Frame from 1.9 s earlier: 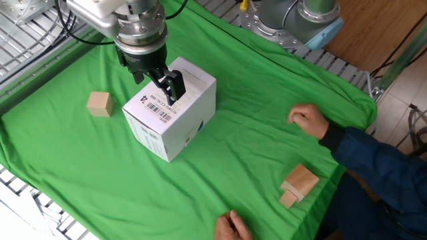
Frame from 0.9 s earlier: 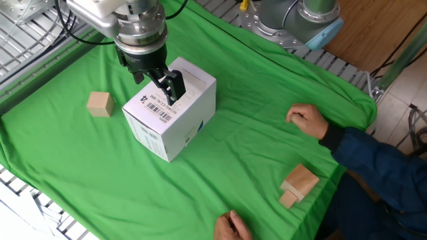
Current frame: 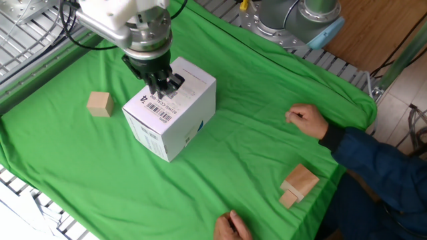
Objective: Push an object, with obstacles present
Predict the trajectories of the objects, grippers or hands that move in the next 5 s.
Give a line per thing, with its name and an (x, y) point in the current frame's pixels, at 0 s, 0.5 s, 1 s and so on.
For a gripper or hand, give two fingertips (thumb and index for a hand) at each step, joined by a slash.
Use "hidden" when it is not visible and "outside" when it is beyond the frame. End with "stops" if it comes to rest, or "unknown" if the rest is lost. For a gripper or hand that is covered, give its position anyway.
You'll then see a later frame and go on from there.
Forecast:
hand on the left: (233, 211)/(226, 214) (233, 211)/(226, 214) (233, 211)/(226, 214) (233, 211)/(226, 214) (233, 211)/(226, 214) (233, 211)/(226, 214) (233, 211)/(226, 214) (233, 211)/(226, 214) (230, 207)/(218, 205) (137, 165)/(120, 159) (104, 113)/(91, 103)
gripper: (159, 91)/(159, 91) (153, 82)/(153, 81) (151, 77)/(150, 77) (151, 80)/(151, 80) (148, 81)/(148, 81) (151, 79)/(151, 79) (128, 62)/(127, 61) (106, 65)/(106, 65) (101, 64)/(101, 64) (101, 61)/(100, 61) (96, 68)/(96, 68)

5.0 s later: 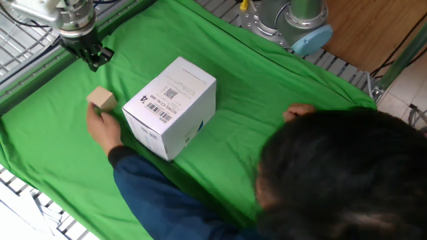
hand on the left: (104, 113)/(91, 103) (113, 135)/(102, 130) (158, 162)/(149, 158) (202, 189)/(196, 187) (238, 211)/(234, 209) stops
gripper: (96, 68)/(95, 68) (94, 74)/(94, 73) (101, 74)/(99, 74) (110, 76)/(99, 72) (112, 79)/(100, 75) (110, 84)/(98, 80) (109, 85)/(97, 82) (105, 80)/(94, 77) (103, 80)/(92, 76) (102, 81)/(91, 77) (107, 85)/(96, 81)

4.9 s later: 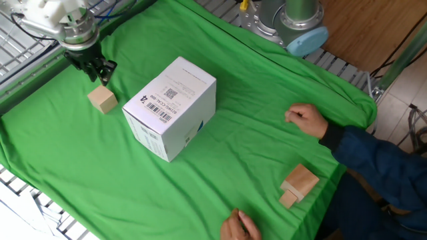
light wooden cube: (103, 99) (101, 100) (98, 102) (97, 103) (96, 105) (95, 108) (93, 112) (91, 114) (90, 115) (88, 116) (87, 121)
gripper: (106, 84)/(95, 80) (108, 89)/(97, 85) (107, 95)/(96, 91) (107, 91)/(96, 87) (105, 91)/(94, 87) (106, 100)/(94, 96) (105, 106)/(94, 103) (102, 106)/(89, 104) (101, 104)/(89, 102) (98, 107)/(86, 105) (99, 111)/(86, 109)

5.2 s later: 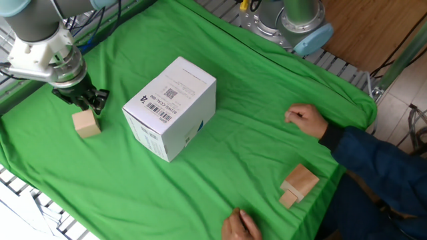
light wooden cube: (87, 124) (87, 131) (86, 139) (86, 139) (85, 140) (86, 140) (86, 140) (86, 140) (87, 145) (92, 151) (101, 159)
gripper: (100, 112)/(87, 111) (101, 117)/(88, 115) (103, 126)/(91, 123) (99, 124)/(86, 121) (84, 116)/(70, 116) (80, 125)/(67, 127) (81, 124)/(69, 128) (83, 124)/(69, 129) (85, 131)/(72, 137) (94, 137)/(81, 143) (102, 143)/(88, 149)

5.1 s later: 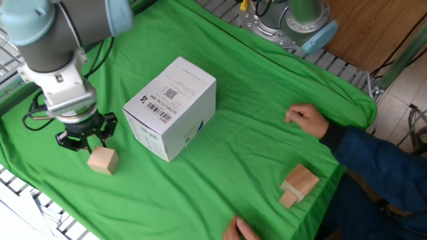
light wooden cube: (103, 161) (110, 166) (117, 171) (119, 173) (120, 173) (121, 174) (130, 180) (139, 187) (151, 191) (157, 193) (161, 193)
gripper: (105, 146)/(92, 152) (114, 151)/(100, 157) (122, 157)/(108, 162) (121, 157)/(108, 162) (120, 154)/(108, 160) (121, 155)/(110, 163) (127, 160)/(115, 168) (140, 170)/(127, 177) (153, 174)/(140, 180) (158, 175)/(145, 181) (164, 174)/(152, 179)

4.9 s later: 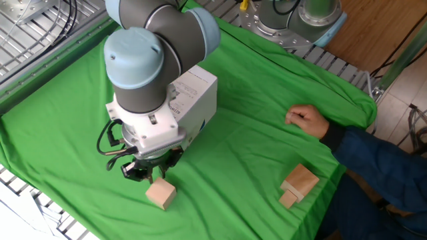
gripper: (163, 174)/(151, 179) (164, 170)/(152, 175) (154, 164)/(141, 166) (139, 164)/(128, 163) (140, 165)/(130, 162) (139, 171)/(130, 168) (141, 191)/(132, 187) (151, 201)/(140, 196) (144, 207)/(133, 202) (147, 211)/(137, 205) (152, 209)/(143, 203)

